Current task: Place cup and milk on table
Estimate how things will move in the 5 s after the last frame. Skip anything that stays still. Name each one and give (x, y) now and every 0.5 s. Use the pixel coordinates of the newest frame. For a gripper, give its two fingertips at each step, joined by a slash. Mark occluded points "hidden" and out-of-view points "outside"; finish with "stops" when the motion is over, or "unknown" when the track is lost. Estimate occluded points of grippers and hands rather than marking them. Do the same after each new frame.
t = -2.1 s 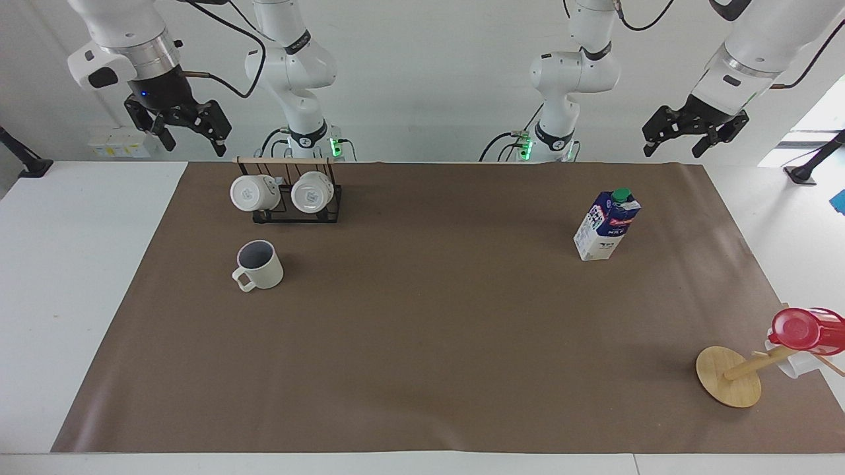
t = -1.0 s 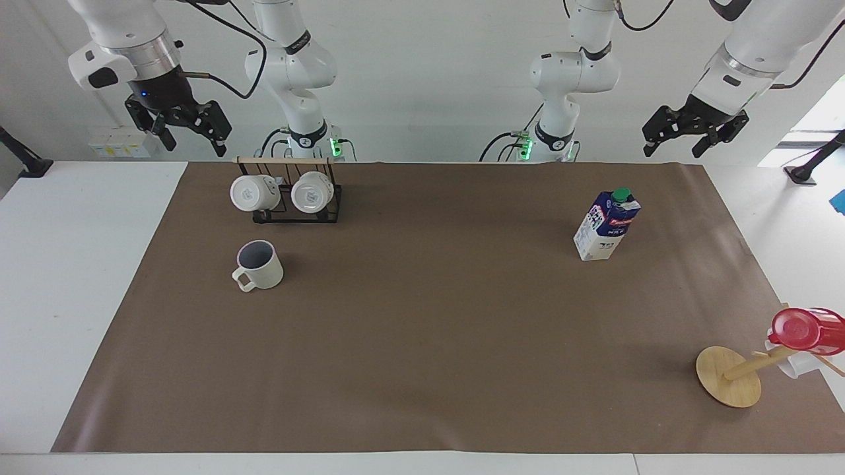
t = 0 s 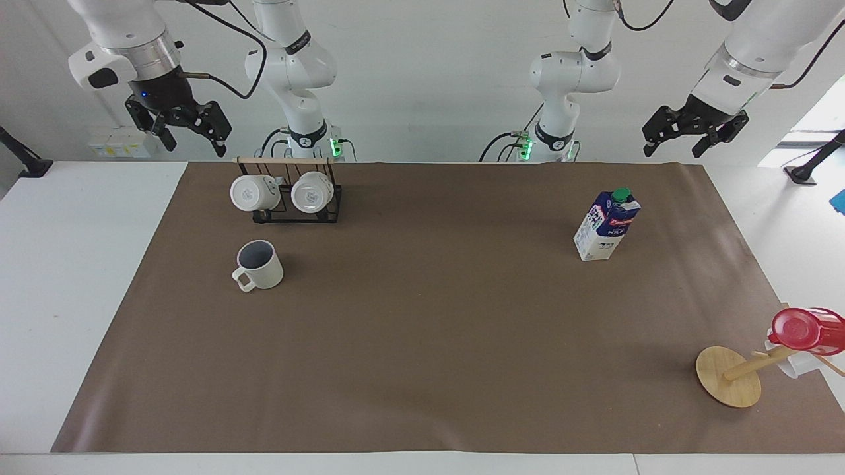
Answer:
robot's right gripper: (173, 147)/(220, 153) (174, 148)/(221, 154) (174, 148)/(221, 154) (176, 149)/(222, 155) (195, 181)/(239, 186) (228, 219)/(269, 222) (246, 245)/(284, 247) (252, 256)/(289, 257) (254, 260)/(290, 259) (267, 265)/(279, 264) (273, 266)/(274, 266)

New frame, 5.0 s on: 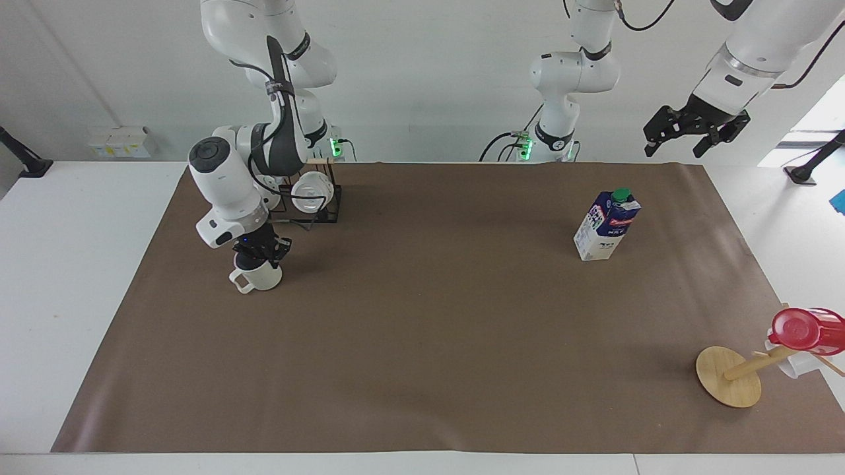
white mug with dark interior: (257, 267) (254, 270) (272, 259) (351, 241) (385, 236) (419, 238) (427, 243) stops
robot's left gripper: (652, 153)/(697, 153) (655, 153)/(699, 153) (654, 152)/(699, 152) (648, 154)/(692, 154) (633, 163)/(675, 164) (624, 176)/(664, 177) (614, 182)/(653, 182) (612, 192)/(650, 193) (603, 203)/(640, 204) (599, 206)/(636, 207) (602, 207)/(634, 208)
robot's right gripper: (273, 266)/(275, 266) (271, 270)/(272, 270) (304, 254)/(305, 254) (368, 240)/(369, 240) (412, 234)/(414, 235) (441, 240)/(442, 240) (444, 244)/(446, 245) (445, 246)/(446, 246) (435, 245)/(456, 248) (418, 224)/(457, 228) (361, 206)/(402, 208)

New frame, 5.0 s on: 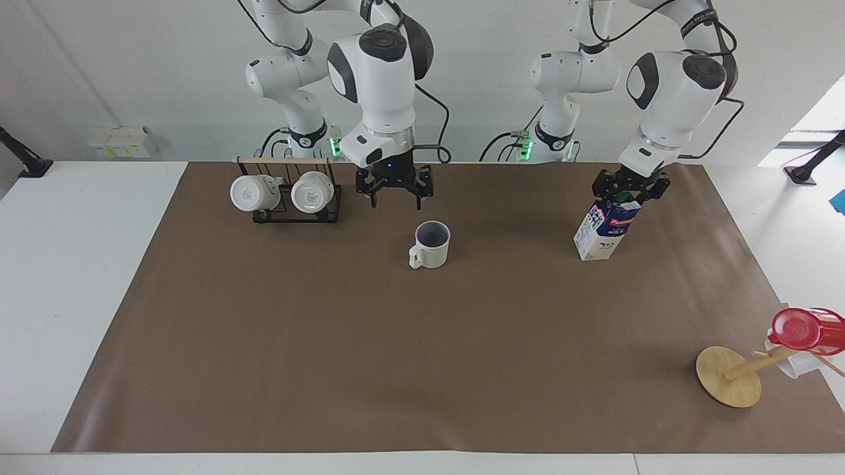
blue and white milk carton: (606, 224) (606, 224) (603, 224) (577, 221) (535, 220) (501, 226) (486, 230) stops
robot's left gripper: (602, 207)/(634, 208) (606, 209)/(629, 209) (611, 208)/(627, 208) (581, 200)/(597, 199) (534, 198)/(550, 196) (495, 208)/(511, 206) (485, 212)/(501, 210) (483, 213)/(501, 212) (476, 211)/(508, 210) (476, 201)/(514, 200) (513, 174)/(555, 173)
robot's right gripper: (367, 206)/(408, 208) (286, 201)/(330, 204) (226, 194)/(269, 200) (196, 177)/(240, 185) (169, 147)/(214, 156) (171, 145)/(218, 151) stops

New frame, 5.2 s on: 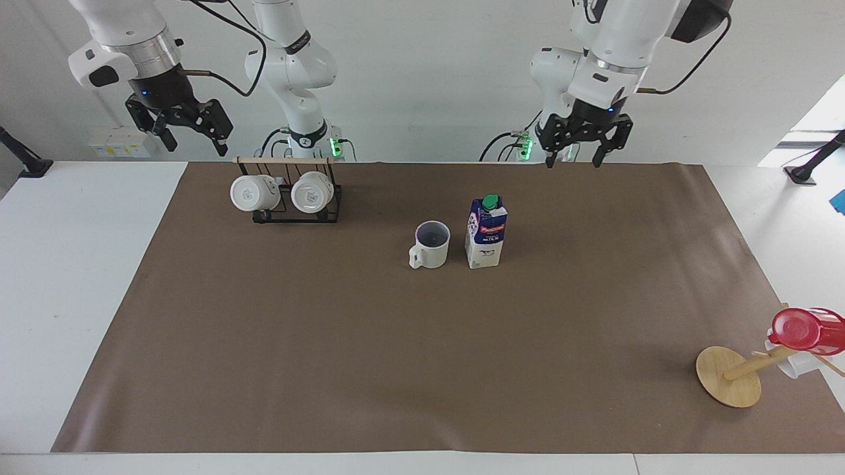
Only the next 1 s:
robot's left gripper: (544, 167)/(587, 166) (624, 150)/(668, 149) (638, 144)/(683, 144)

